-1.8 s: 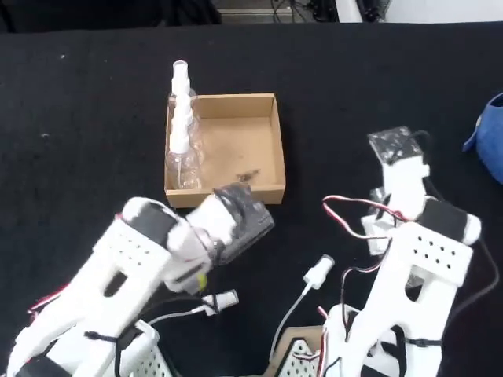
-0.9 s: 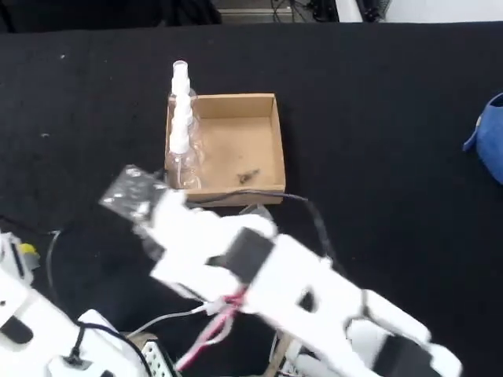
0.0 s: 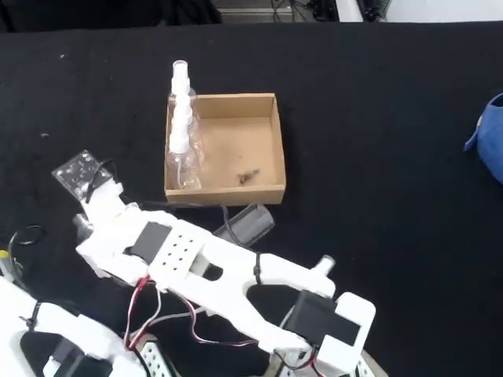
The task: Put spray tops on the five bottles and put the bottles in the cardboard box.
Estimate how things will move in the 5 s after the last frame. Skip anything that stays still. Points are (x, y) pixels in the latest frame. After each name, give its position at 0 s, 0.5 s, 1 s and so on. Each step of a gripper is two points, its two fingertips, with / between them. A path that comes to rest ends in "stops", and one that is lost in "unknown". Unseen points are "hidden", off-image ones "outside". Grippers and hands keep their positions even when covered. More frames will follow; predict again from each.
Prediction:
clear plastic bottle: (108, 254) (99, 261) (98, 264) (103, 268) (95, 269) (85, 268) (83, 271) (76, 265) (54, 259) (36, 259) (10, 259)
left gripper: (0, 251)/(8, 256) (56, 259)/(86, 246) (81, 263)/(118, 239) (87, 264)/(123, 246) (79, 267)/(113, 270) (67, 271)/(101, 297) (62, 276)/(83, 303) (55, 273)/(75, 301) (37, 277)/(61, 299) (21, 281)/(53, 300) (4, 279)/(26, 298)
right gripper: (94, 265)/(119, 243) (147, 261)/(172, 235) (207, 265)/(228, 235) (224, 265)/(241, 238) (224, 264)/(242, 238) (223, 262)/(242, 237) (223, 262)/(242, 237) (225, 287)/(238, 259) (222, 313)/(228, 284) (213, 321)/(215, 293) (209, 317)/(210, 301)

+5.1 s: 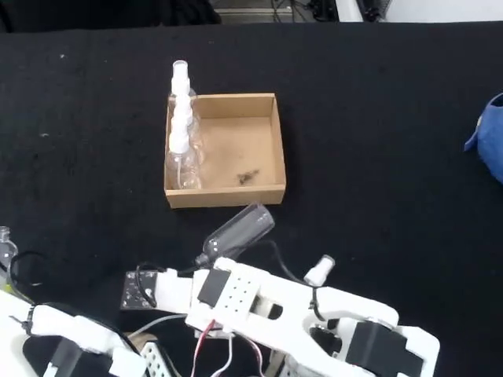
clear plastic bottle: (4, 259) (4, 259) (26, 243) (115, 203) (236, 212) (275, 204) (269, 208) stops
white spray top with tube: (200, 313) (203, 300) (247, 265) (329, 234) (401, 215) (435, 218) (432, 204) (397, 198) stops
left gripper: (0, 278)/(20, 297) (0, 278)/(19, 296) (15, 266)/(43, 282) (94, 226)/(126, 243) (211, 221)/(232, 248) (248, 210)/(273, 241) (248, 214)/(279, 244) stops
right gripper: (209, 316)/(209, 302) (214, 307)/(216, 293) (258, 278)/(265, 266) (340, 253)/(351, 243) (398, 233)/(413, 229) (420, 223)/(433, 232) (416, 204)/(424, 218) (383, 197)/(390, 210) stops

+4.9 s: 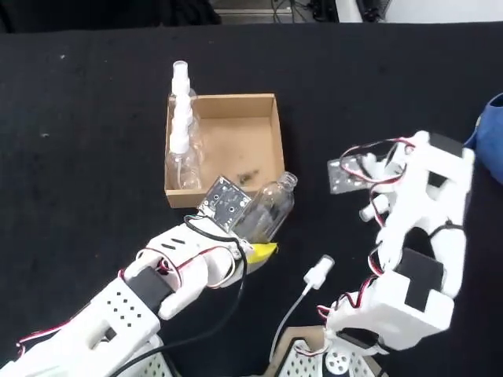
clear plastic bottle: (266, 210) (266, 210) (266, 210) (266, 210) (266, 210) (266, 210) (268, 203) (270, 196) (272, 191) (272, 191) (264, 184)
white spray top with tube: (395, 196) (391, 192) hidden hidden hidden hidden hidden hidden (326, 83) (327, 73) (323, 65)
left gripper: (247, 214)/(278, 246) (247, 214)/(278, 246) (247, 214)/(278, 246) (247, 214)/(278, 246) (247, 214)/(278, 246) (247, 214)/(278, 246) (249, 204)/(285, 234) (252, 194)/(291, 222) (254, 185)/(296, 212) (254, 185)/(296, 212) (246, 178)/(288, 203)
right gripper: (383, 194)/(391, 207) (379, 196)/(387, 208) (395, 206)/(407, 214) (404, 222)/(418, 226) (401, 224)/(415, 221) (399, 226)/(413, 222) (371, 164)/(391, 163) (342, 103)/(369, 103) (319, 51)/(351, 53) (318, 40)/(356, 40) (314, 31)/(354, 30)

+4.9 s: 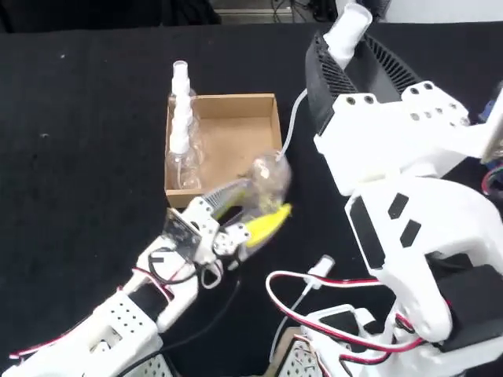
clear plastic bottle: (266, 186) (256, 178) (251, 174) (251, 174) (251, 174) (251, 174) (251, 175) (251, 175) (251, 175) (250, 172) (246, 170)
white spray top with tube: (328, 68) (311, 56) (302, 49) (294, 57) (282, 60) (272, 88) (249, 142) (251, 152) (252, 153) (251, 149) (246, 148)
left gripper: (249, 180)/(291, 206) (238, 173)/(281, 197) (233, 170)/(277, 192) (233, 170)/(277, 192) (233, 170)/(277, 192) (233, 170)/(277, 192) (232, 170)/(277, 192) (233, 170)/(277, 192) (233, 170)/(276, 192) (231, 168)/(274, 191) (226, 167)/(269, 190)
right gripper: (318, 34)/(359, 33) (303, 24)/(341, 22) (295, 17)/(331, 15) (285, 26)/(325, 23) (269, 32)/(308, 27) (258, 63)/(295, 56) (231, 122)/(260, 107) (236, 140)/(281, 117) (234, 160)/(276, 141) (230, 170)/(271, 152) (225, 172)/(267, 153)

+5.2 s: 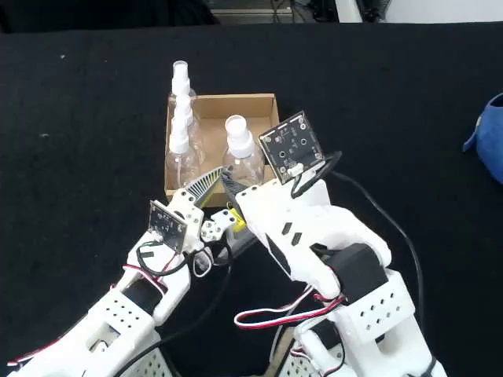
clear plastic bottle: (244, 171) (243, 171) (240, 172) (249, 158) (265, 134) (272, 114) (267, 106) (262, 107) (259, 109) stops
white spray top with tube: (241, 152) (240, 152) (237, 153) (247, 141) (267, 118) (277, 98) (271, 90) (265, 91) (262, 93) stops
left gripper: (223, 167)/(267, 190) (222, 166)/(266, 190) (225, 169)/(269, 202) (236, 181)/(275, 215) (249, 197)/(282, 222) (268, 219)/(292, 240) (282, 237)/(302, 260) stops
right gripper: (222, 174)/(265, 155) (221, 173)/(264, 154) (219, 176)/(260, 156) (228, 160)/(268, 143) (244, 130)/(285, 118) (253, 108)/(292, 100) (249, 102)/(285, 94) (245, 103)/(280, 95) (242, 105)/(277, 97) stops

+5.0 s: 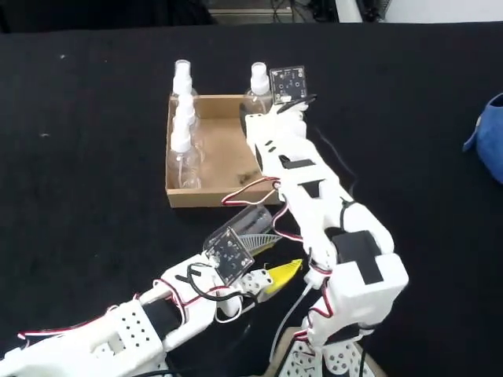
left gripper: (282, 237)/(303, 260) (282, 237)/(303, 260) (282, 237)/(303, 260) (282, 237)/(303, 260) (282, 237)/(303, 260) (282, 237)/(303, 260) (282, 237)/(303, 260) (282, 238)/(302, 260) (279, 251)/(298, 275) (273, 283)/(291, 310) (243, 288)/(258, 310)
right gripper: (241, 105)/(276, 97) (243, 103)/(277, 97) (244, 102)/(281, 97) (247, 103)/(284, 97) (248, 106)/(287, 99) (249, 109)/(289, 101) (251, 112)/(291, 104) (310, 136)/(351, 131) (366, 167)/(404, 168) (418, 208)/(447, 218) (395, 227)/(420, 229)

